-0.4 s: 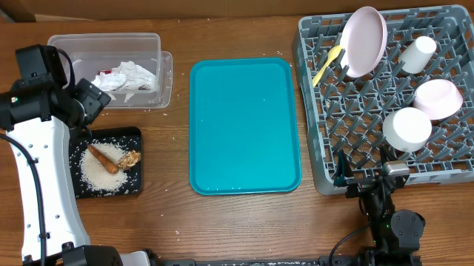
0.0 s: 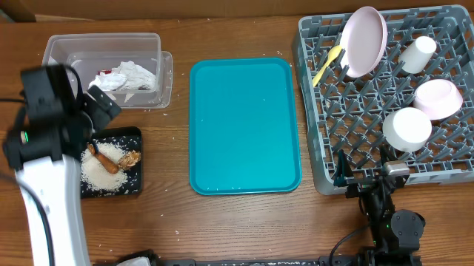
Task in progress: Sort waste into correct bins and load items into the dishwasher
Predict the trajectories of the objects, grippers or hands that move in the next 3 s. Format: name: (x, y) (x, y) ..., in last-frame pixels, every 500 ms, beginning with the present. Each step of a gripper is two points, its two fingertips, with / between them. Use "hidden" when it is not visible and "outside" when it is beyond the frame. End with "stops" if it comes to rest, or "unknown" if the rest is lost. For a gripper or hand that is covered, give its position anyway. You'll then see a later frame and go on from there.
robot's left gripper: (75, 136)/(107, 104) (106, 153)/(137, 135) (127, 159)/(158, 151) (138, 158)/(174, 157) stops

